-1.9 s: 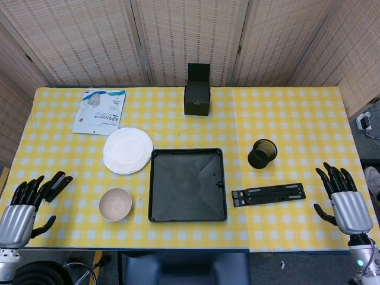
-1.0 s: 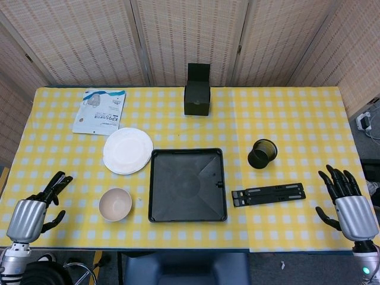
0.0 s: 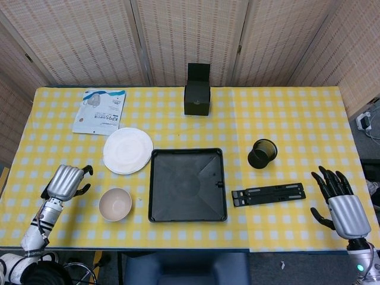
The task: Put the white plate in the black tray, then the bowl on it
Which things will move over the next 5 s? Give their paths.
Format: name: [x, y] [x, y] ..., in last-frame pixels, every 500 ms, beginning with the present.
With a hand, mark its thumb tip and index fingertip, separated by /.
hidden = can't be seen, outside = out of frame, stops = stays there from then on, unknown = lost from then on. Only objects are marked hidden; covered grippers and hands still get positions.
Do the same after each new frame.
white plate: [128, 151] [128, 151] [128, 151] [128, 151] [128, 151] [128, 150] [129, 149] [130, 148] [124, 148] [128, 145] [153, 161]
left hand: [90, 185]/[91, 174] [106, 177]/[107, 170] [117, 176]/[119, 170] [123, 175]/[126, 167] [123, 175]/[125, 167] [123, 173]/[123, 169] [125, 172]/[125, 170] [126, 169]/[125, 168] [126, 164]/[126, 163] [126, 163]/[125, 161] [150, 179]/[150, 177]
right hand: [312, 208]/[312, 172] [315, 206]/[316, 170] [320, 206]/[323, 170] [323, 206]/[327, 169] [324, 205]/[328, 169] [323, 206]/[327, 169] [323, 207]/[327, 169] [321, 207]/[324, 170] [316, 211]/[318, 175] [316, 213]/[318, 176] [316, 216]/[318, 179]

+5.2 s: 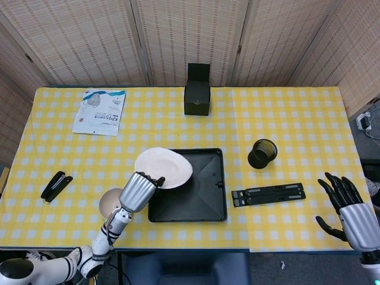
white plate: [163, 168] [176, 178] [178, 179] stops
beige bowl: [115, 204] [115, 204] [115, 204] [115, 204] [115, 204] [115, 204] [113, 204] [113, 204] [119, 197] [135, 189] [157, 178]
left hand: [160, 186]/[160, 184] [175, 195]/[174, 195] [176, 200]/[179, 193] [175, 207]/[189, 183] [148, 210]/[154, 189] [137, 223]/[142, 205] [118, 221]/[122, 206] [116, 223]/[120, 207] [116, 213]/[118, 210] [127, 204]/[128, 202] [148, 193]/[149, 190]
right hand: [316, 217]/[318, 180] [330, 217]/[338, 180] [336, 219]/[346, 182] [337, 224]/[349, 186] [334, 224]/[344, 188] [325, 224]/[330, 187] [321, 223]/[326, 186] [319, 223]/[322, 187] [319, 222]/[323, 186] [320, 222]/[324, 185] [324, 221]/[330, 184]

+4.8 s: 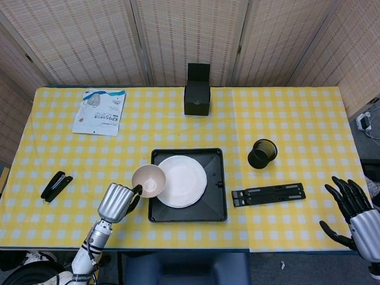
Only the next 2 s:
beige bowl: [148, 181] [170, 174] [181, 173] stops
left hand: [139, 196]/[140, 194] [161, 187]/[163, 185] [173, 186]/[174, 182] [164, 188]/[170, 171] [154, 189]/[163, 160]
right hand: [321, 221]/[325, 185] [329, 220]/[337, 183] [334, 220]/[345, 182] [333, 221]/[343, 183] [331, 221]/[340, 185]

